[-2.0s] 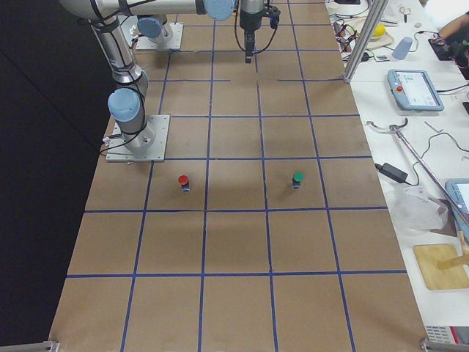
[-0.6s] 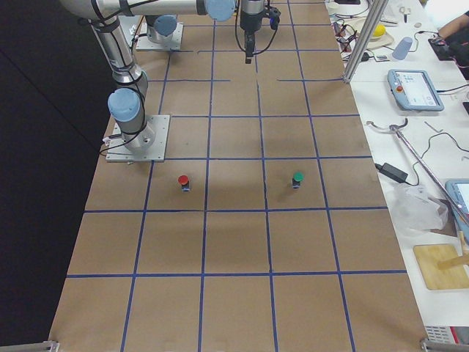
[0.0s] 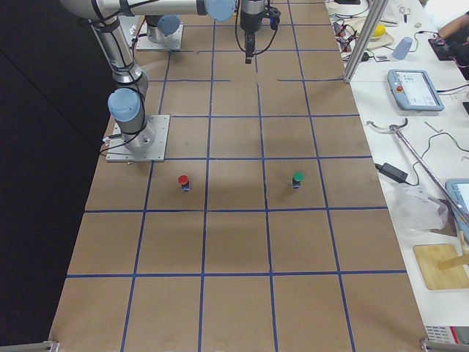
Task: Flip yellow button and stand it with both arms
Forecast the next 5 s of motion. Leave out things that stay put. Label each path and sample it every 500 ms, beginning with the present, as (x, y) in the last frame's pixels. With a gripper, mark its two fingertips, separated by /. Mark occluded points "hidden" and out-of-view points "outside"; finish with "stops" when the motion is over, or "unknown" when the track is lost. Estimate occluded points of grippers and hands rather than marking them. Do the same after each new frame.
robot's left gripper: outside outside/(234, 2) (246, 3)/(234, 6) (244, 5)/(231, 6) (244, 4)/(232, 6) (245, 3)/(233, 5) (246, 2)/(233, 4) (243, 4)/(230, 5) (239, 5)/(228, 5) (238, 7)/(231, 7) (241, 4)/(236, 4)

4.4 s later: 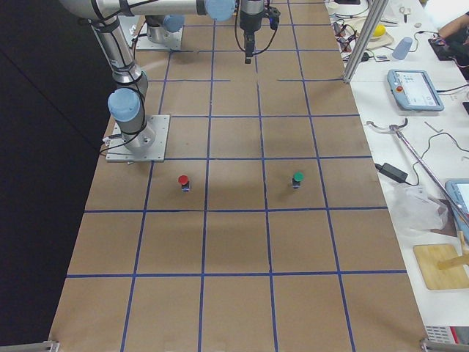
robot's left gripper: (237, 7)/(231, 7) (240, 4)/(236, 4) (240, 4)/(236, 3) (235, 6)/(231, 4) (234, 8)/(231, 3) (235, 12)/(232, 6) (233, 17)/(230, 10) stops
robot's right gripper: (247, 49)/(248, 63) (247, 49)/(248, 63) (247, 50)/(248, 64) (247, 50)/(248, 64) (248, 50)/(248, 64) (248, 52)/(243, 70) (244, 22)/(232, 42) (248, 15)/(229, 28) (250, 14)/(230, 24) (249, 13)/(229, 23) (246, 12)/(228, 22)

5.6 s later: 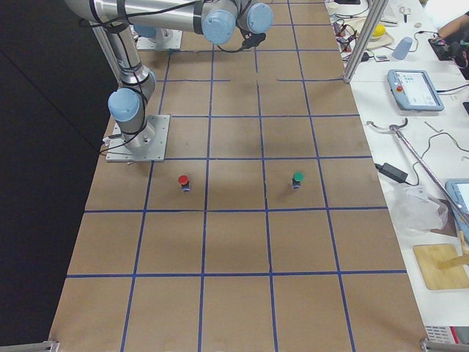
yellow push button: hidden hidden hidden hidden hidden (240, 162) (238, 165) (236, 171) (233, 177) stops
robot's left gripper: (233, 17)/(231, 9) (234, 17)/(231, 7) (237, 13)/outside (241, 8)/outside (250, 2)/outside (253, 7)/outside (254, 10)/(249, 3) (260, 5)/(253, 6) (263, 0)/(257, 4) outside outside
robot's right gripper: (239, 15)/(230, 19) (238, 15)/(230, 19) (239, 23)/(231, 28) (236, 59)/(231, 66) (236, 109)/(235, 117) (241, 147)/(241, 155) (242, 167)/(243, 175) (240, 174)/(241, 182) (238, 175)/(239, 183) (232, 158)/(234, 176) (243, 121)/(248, 140)

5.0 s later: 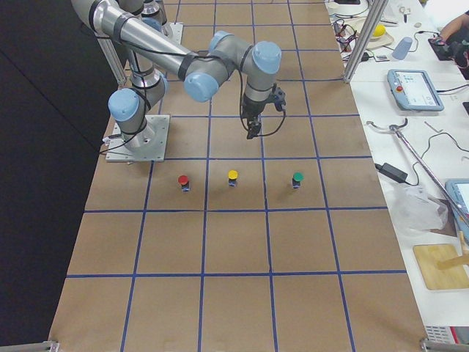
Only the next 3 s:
robot's right gripper: (243, 121)/(248, 140) (256, 68)/(262, 83) (247, 42)/(251, 56) stops

